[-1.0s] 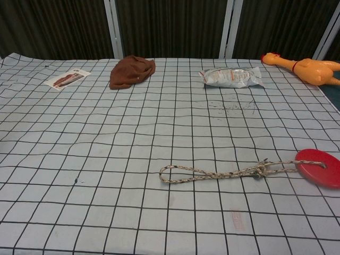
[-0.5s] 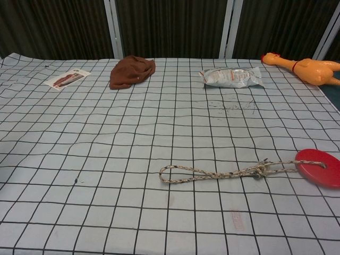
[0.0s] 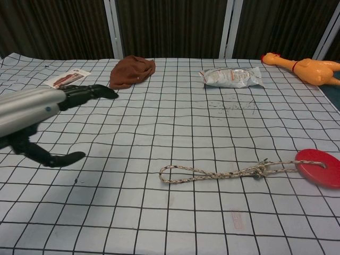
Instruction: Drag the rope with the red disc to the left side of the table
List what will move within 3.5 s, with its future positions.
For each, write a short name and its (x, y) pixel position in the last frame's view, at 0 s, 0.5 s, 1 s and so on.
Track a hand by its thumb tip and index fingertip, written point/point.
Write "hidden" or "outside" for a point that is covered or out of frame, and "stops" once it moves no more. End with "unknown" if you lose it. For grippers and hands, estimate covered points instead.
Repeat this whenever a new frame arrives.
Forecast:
red disc: (322, 168) (322, 168) (322, 168) (322, 168) (322, 168) (220, 164) (72, 155) (16, 154)
beige braided rope: (239, 172) (239, 172) (239, 172) (239, 172) (240, 171) (143, 145) (19, 141) (5, 146)
five-fingered robot hand: (84, 155)/(118, 96) (182, 194)/(212, 142) (178, 186)/(201, 144) (178, 180)/(183, 172) (170, 168)/(171, 166) (61, 122)/(61, 118) outside outside

